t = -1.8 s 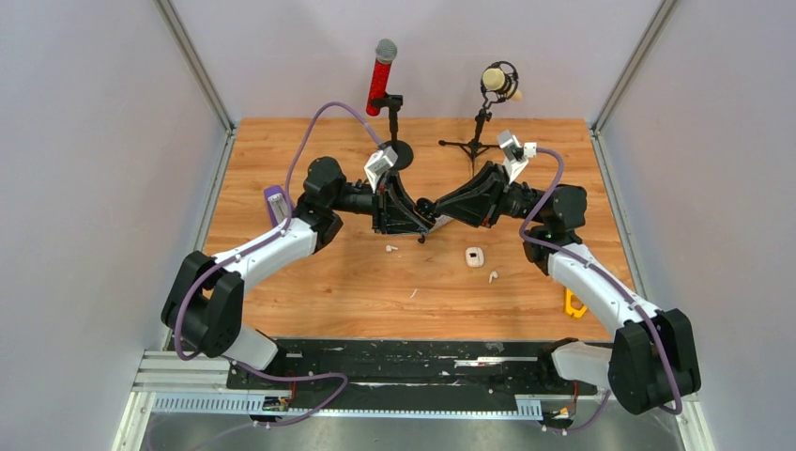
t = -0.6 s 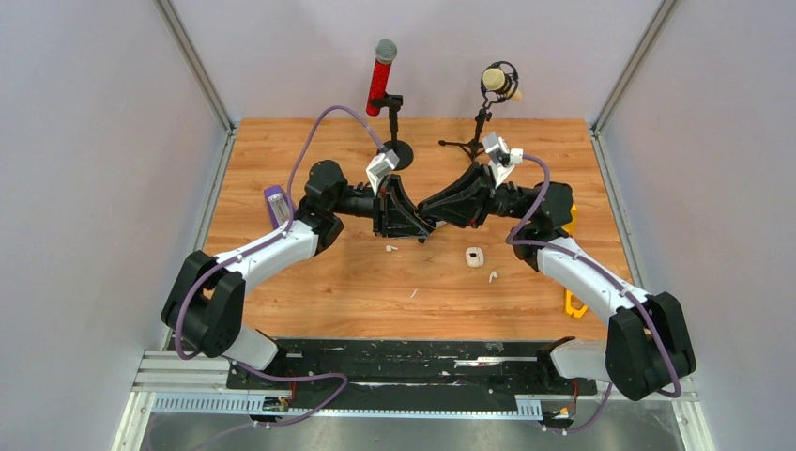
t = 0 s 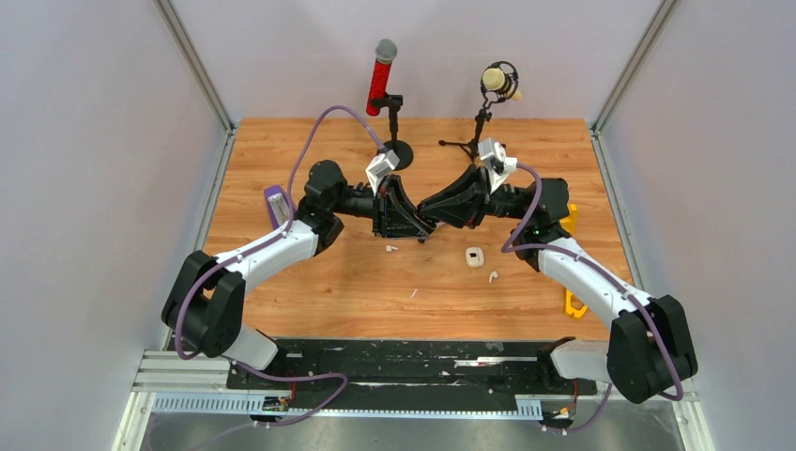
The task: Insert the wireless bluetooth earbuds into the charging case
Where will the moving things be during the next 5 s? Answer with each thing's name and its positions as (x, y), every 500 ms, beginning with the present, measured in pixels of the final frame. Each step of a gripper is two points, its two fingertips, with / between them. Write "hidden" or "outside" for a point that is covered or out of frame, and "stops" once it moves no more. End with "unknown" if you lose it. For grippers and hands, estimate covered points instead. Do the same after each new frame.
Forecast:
black charging case: (424, 211) (423, 212) (423, 213) (422, 213) (421, 213) (413, 216) (404, 219) stops
robot's left gripper: (431, 228)/(430, 234) (431, 228)/(429, 234) (430, 228)/(428, 234) (428, 225)/(426, 231) (427, 224)/(425, 231) (414, 225)/(412, 234) stops
robot's right gripper: (420, 208)/(420, 202) (420, 209)/(420, 203) (419, 212)/(419, 206) (417, 217)/(417, 207) (417, 206)/(416, 196) (429, 202)/(428, 190) (424, 228)/(424, 226) (415, 229)/(414, 227) stops

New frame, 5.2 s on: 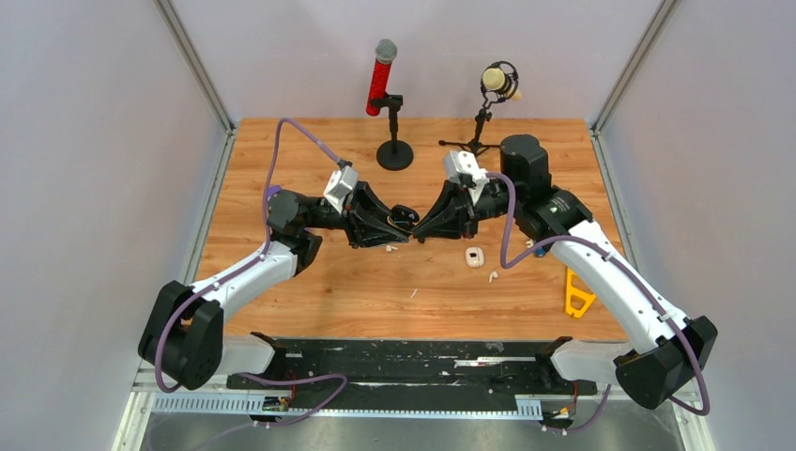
black charging case: (403, 219) (403, 219) (402, 218) (401, 217) (400, 216) (400, 216) (400, 217) (401, 218) (401, 217) (394, 213) (387, 212)
robot's left gripper: (411, 228)/(409, 237) (411, 228)/(409, 237) (411, 228)/(409, 237) (411, 227)/(409, 236) (409, 224)/(407, 233) (409, 225)/(406, 234) (408, 227)/(406, 235) (409, 227)/(407, 236) (409, 227)/(406, 236) (407, 227)/(406, 236) (389, 217)/(388, 225)
robot's right gripper: (412, 235)/(411, 231) (410, 235)/(409, 231) (406, 231)/(405, 227) (411, 233)/(409, 228) (423, 224)/(419, 210) (414, 239)/(407, 224) (415, 230)/(408, 214) (414, 231)/(407, 216) (411, 231)/(406, 219) (410, 231)/(408, 226) (453, 267)/(448, 249)

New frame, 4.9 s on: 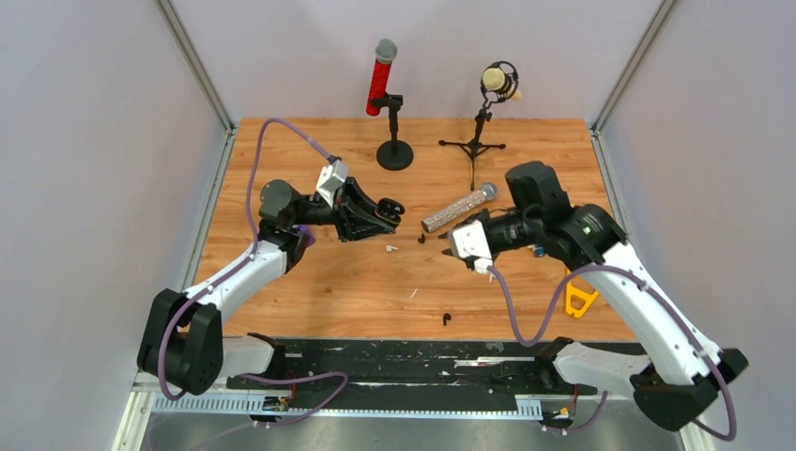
black charging case: (389, 211) (379, 216) (376, 218) (376, 218) (376, 218) (376, 218) (376, 218) (376, 216) (381, 203) (398, 167) (394, 173)
robot's left gripper: (396, 219)/(395, 227) (382, 220)/(381, 230) (380, 226)/(380, 235) (380, 225)/(380, 234) (380, 225)/(380, 234) (380, 225)/(380, 234) (380, 225)/(380, 234) (380, 225)/(380, 234) (386, 213)/(386, 221) (402, 175)/(406, 182) (398, 182)/(403, 189)
robot's right gripper: (442, 251)/(438, 238) (459, 290)/(455, 275) (452, 304)/(447, 291) (448, 317)/(443, 306) (449, 321)/(444, 309) (447, 324)/(442, 314) (447, 324)/(443, 313) (447, 318)/(445, 312) (446, 264)/(445, 257) (447, 161)/(450, 152) (417, 161)/(421, 154)

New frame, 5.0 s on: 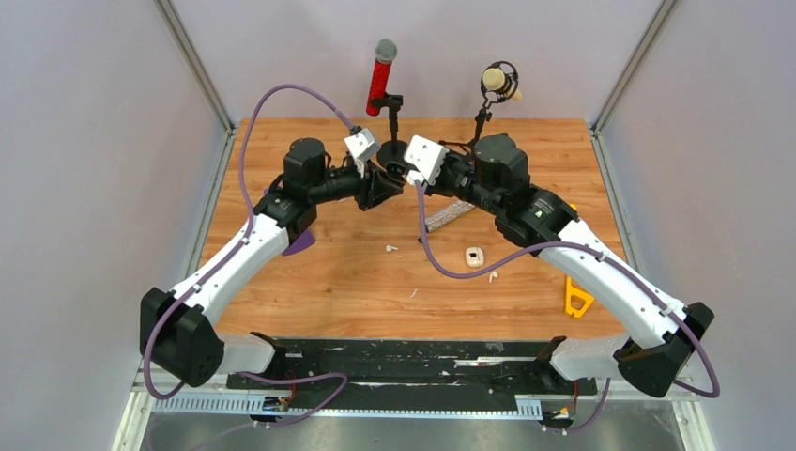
black charging case: (394, 173) hidden hidden hidden hidden (373, 187) (371, 186) (368, 183) (365, 181) stops
robot's left gripper: (398, 182)/(403, 189) (400, 193)/(403, 201) (398, 193)/(401, 201) (397, 196)/(399, 204) (389, 198)/(391, 207) (382, 191)/(384, 200) (381, 191)/(383, 199) (378, 189)/(381, 197) (374, 184)/(377, 192) stops
robot's right gripper: (417, 162)/(420, 154) (401, 173)/(405, 165) (393, 181)/(396, 174) (384, 179)/(387, 171) (377, 177)/(380, 169) (369, 189)/(371, 182) (367, 190)/(369, 183) (362, 194)/(364, 187) (361, 201)/(363, 189) (437, 152)/(451, 127) (484, 193)/(494, 180)

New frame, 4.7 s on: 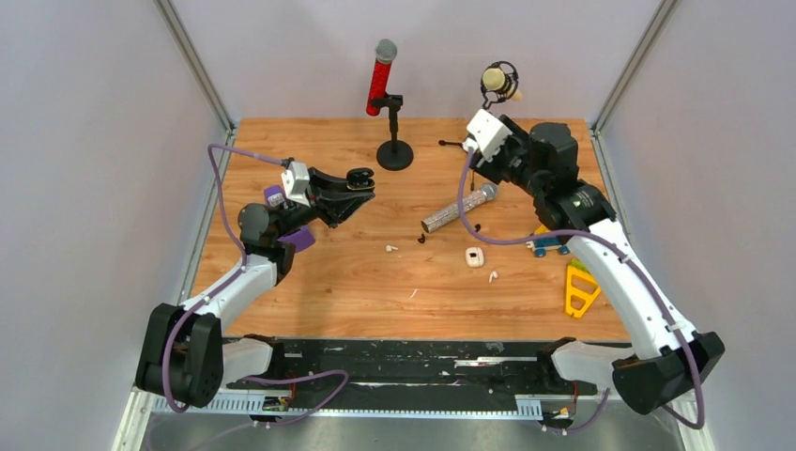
black charging case: (359, 179) (360, 181) (361, 182) (361, 182) (361, 182) (361, 182) (361, 183) (361, 183) (361, 183) (361, 186) (366, 210)
robot's right gripper: (479, 155)/(495, 134) (479, 195)/(489, 186) (477, 213)/(487, 207) (476, 226)/(485, 221) (476, 231)/(486, 224) (477, 230)/(485, 222) (479, 233)/(485, 224) (480, 234)/(486, 226) (480, 233)/(483, 229) (476, 217)/(479, 212) (449, 141)/(454, 135)

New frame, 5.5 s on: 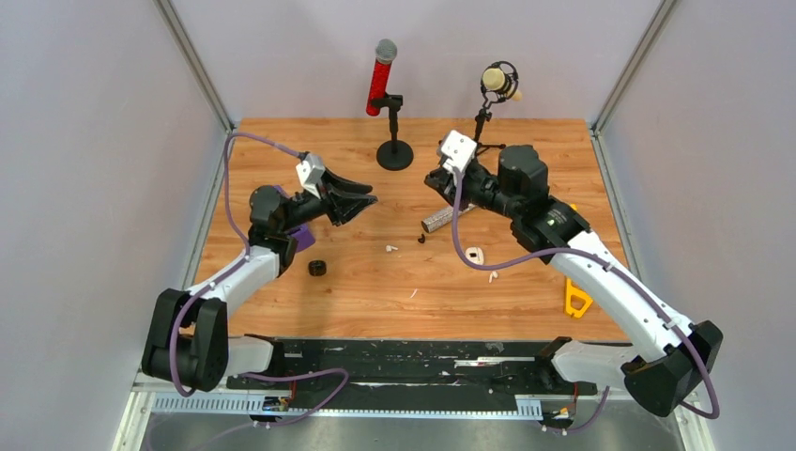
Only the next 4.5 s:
black charging case: (317, 268) (253, 284) (230, 282) (228, 280) hidden hidden hidden hidden hidden hidden
robot's left gripper: (371, 187)/(376, 196) (355, 183)/(366, 210) (264, 192)/(293, 217) (219, 243)/(251, 259) (218, 276)/(247, 292) (210, 277)/(236, 289) (224, 277)/(237, 285) (233, 241)/(246, 253) (363, 202)/(368, 221) (385, 208)/(389, 227)
robot's right gripper: (426, 179)/(429, 173) (435, 216)/(438, 211) (441, 259)/(446, 246) (438, 237)/(448, 213) (437, 233)/(449, 206) (437, 235)/(448, 208) (435, 231)/(445, 203) (420, 231)/(433, 193) (393, 211)/(404, 183) (385, 202)/(399, 188)

